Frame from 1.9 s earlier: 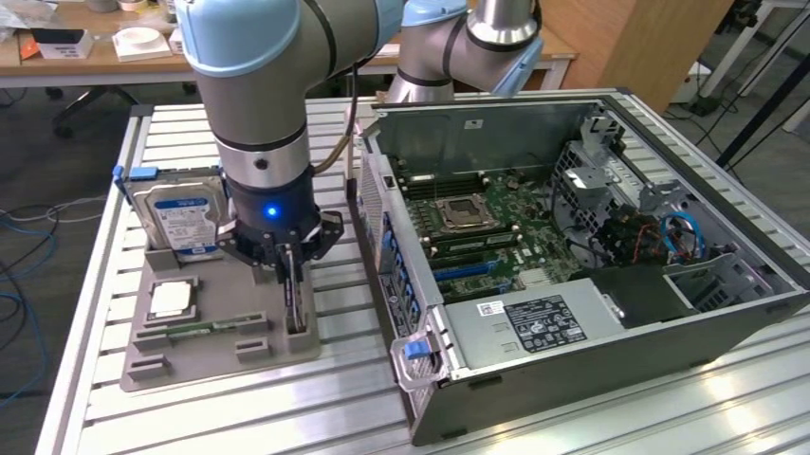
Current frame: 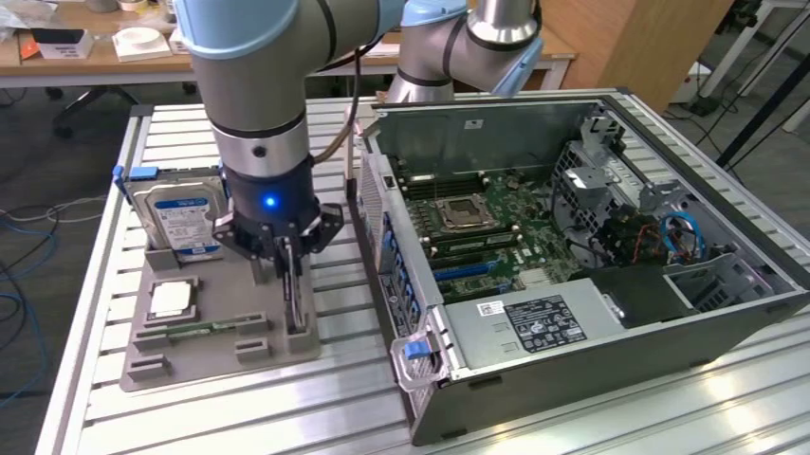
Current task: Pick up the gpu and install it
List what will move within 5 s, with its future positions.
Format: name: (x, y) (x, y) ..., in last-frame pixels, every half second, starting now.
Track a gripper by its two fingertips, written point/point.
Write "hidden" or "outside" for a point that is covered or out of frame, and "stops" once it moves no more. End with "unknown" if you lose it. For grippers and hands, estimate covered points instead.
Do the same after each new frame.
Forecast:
graphics card: (292, 284) (292, 282) (292, 280) (291, 278) (291, 276) (291, 274) (290, 273) stops
gripper: (281, 287)/(266, 288) (281, 285)/(266, 286) (281, 283)/(265, 284) (280, 281)/(265, 282) (280, 279)/(265, 280) (280, 277)/(264, 278) stops

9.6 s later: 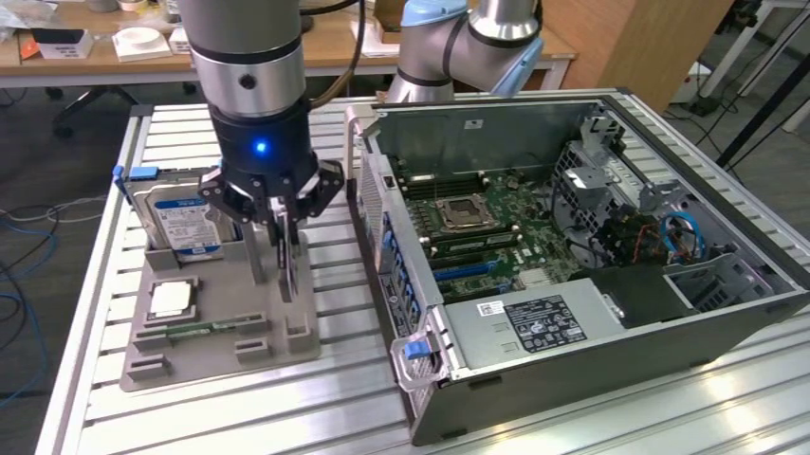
graphics card: (287, 254) (286, 252) (286, 250) (286, 248) (286, 247) (285, 245) (285, 244) (285, 243) stops
gripper: (279, 257)/(262, 258) (278, 255)/(262, 256) (278, 253)/(261, 254) (278, 251)/(261, 252) (278, 249)/(261, 250) (278, 248)/(261, 249) (278, 248)/(261, 249) (278, 247)/(261, 247) stops

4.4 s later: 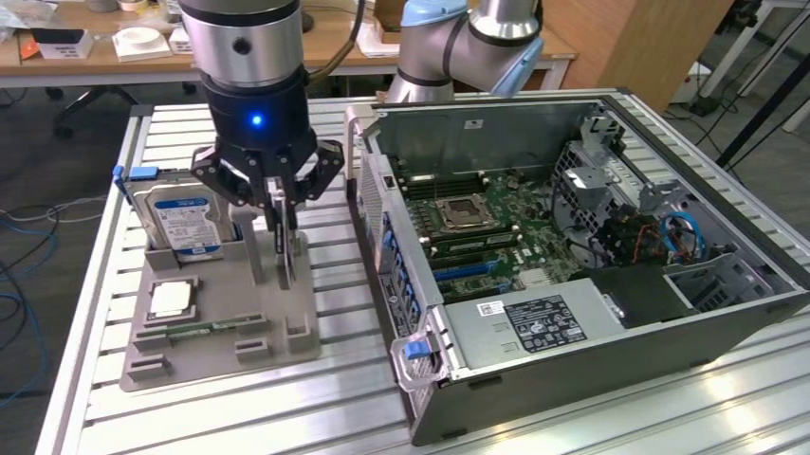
graphics card: (285, 239) (284, 237) (284, 235) (284, 233) (283, 231) (283, 228) (283, 226) (282, 224) stops
gripper: (277, 243)/(260, 244) (277, 241)/(260, 242) (277, 239)/(260, 240) (277, 237)/(259, 238) (277, 235)/(259, 236) (277, 233)/(259, 234) (277, 231)/(259, 232) (276, 229)/(258, 230) stops

